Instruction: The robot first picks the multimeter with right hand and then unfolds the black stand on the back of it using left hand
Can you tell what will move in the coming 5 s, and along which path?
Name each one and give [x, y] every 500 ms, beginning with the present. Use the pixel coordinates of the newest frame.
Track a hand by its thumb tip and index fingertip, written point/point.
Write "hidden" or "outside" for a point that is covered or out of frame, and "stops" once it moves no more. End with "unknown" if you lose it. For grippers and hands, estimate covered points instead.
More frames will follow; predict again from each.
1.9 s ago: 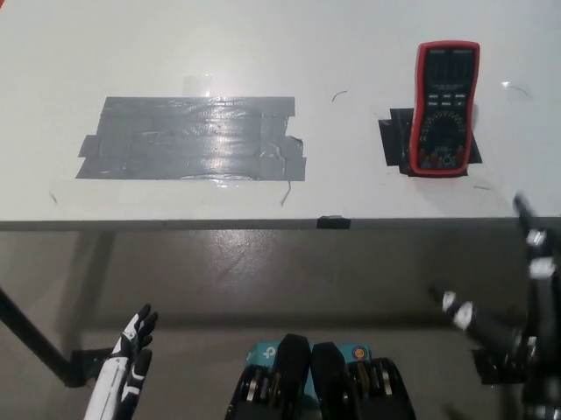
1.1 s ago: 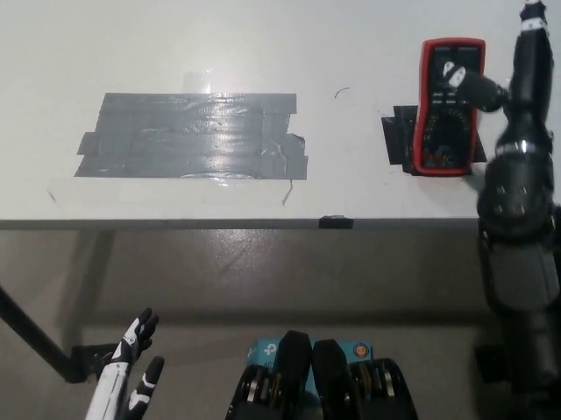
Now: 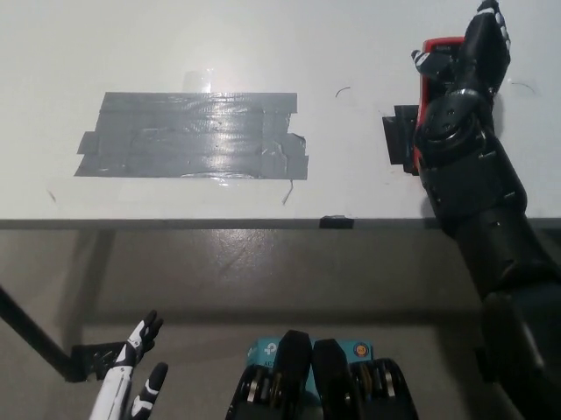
red multimeter with black stand: [450, 107] [450, 107] [447, 107] [445, 109] [440, 113] [429, 108] [428, 90] [419, 136] [402, 157] [382, 168] [387, 198]
left robot hand: [164, 364]/[161, 319] [166, 365]/[162, 319] [166, 364]/[162, 318] [166, 363]/[162, 316] [167, 359]/[162, 313] [169, 356]/[163, 307] [174, 349]/[164, 297] [164, 296]/[171, 212] [192, 253]/[206, 132] [227, 259]/[245, 74] [236, 326]/[242, 37]
right robot hand: [414, 52]/[490, 0] [410, 66]/[482, 2] [406, 66]/[480, 10] [409, 63]/[479, 18] [422, 54]/[468, 48] [434, 43]/[476, 52] [470, 31]/[505, 56] [472, 89]/[465, 102] [466, 107]/[440, 114] [449, 100]/[400, 103] [453, 103]/[387, 87]

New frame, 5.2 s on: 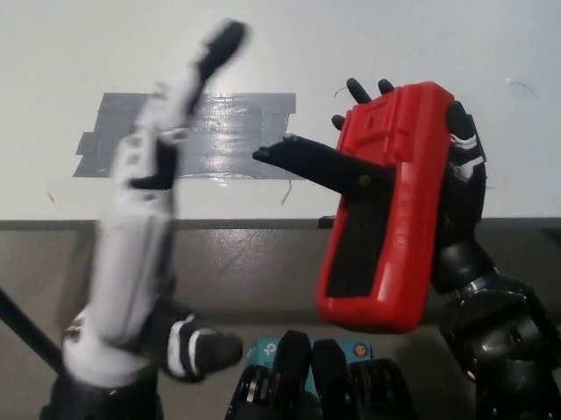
red multimeter with black stand: [388, 207] [406, 214] [418, 223] [421, 225] [432, 233] [447, 238] [454, 230] [461, 220] [468, 206] [467, 199] [469, 187]
left robot hand: [238, 348]/[241, 25] [221, 412]/[150, 83] [283, 369]/[253, 71] [302, 393]/[276, 98] [320, 404]/[299, 111] [327, 406]/[316, 122] [329, 418]/[338, 153] [326, 418]/[356, 191] [319, 418]/[330, 179] [332, 418]/[345, 189] [365, 418]/[431, 249]
right robot hand: [455, 103]/[383, 81] [478, 105]/[401, 80] [501, 107]/[414, 73] [505, 107]/[417, 72] [522, 110]/[428, 70] [544, 111]/[442, 65] [554, 101]/[451, 57] [559, 89]/[458, 47] [559, 80]/[466, 29] [559, 73]/[456, 11] [559, 60]/[473, 11]

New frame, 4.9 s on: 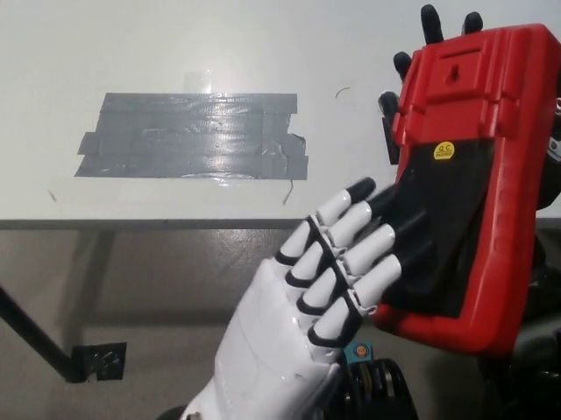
red multimeter with black stand: [469, 188] [471, 182] [493, 131] [505, 47] [466, 73] [422, 135] [423, 139] [429, 121] [419, 118] stops
left robot hand: [364, 418]/[433, 244] [370, 418]/[424, 267] [365, 418]/[389, 265] [343, 418]/[325, 266] [330, 418]/[311, 277] [305, 418]/[287, 254] [279, 388]/[254, 241] [261, 371]/[231, 245] [245, 363]/[216, 242] [237, 343]/[210, 228] [227, 321]/[204, 218]
right robot hand: [559, 61]/[474, 13] [559, 56]/[469, 4] [559, 22]/[494, 0] [559, 0]/[523, 0] [519, 16]/[492, 25] [450, 70]/[458, 89] [427, 77]/[467, 70] [460, 48]/[515, 17] [477, 25]/[539, 0] [454, 77]/[526, 27] [455, 166]/[522, 89]

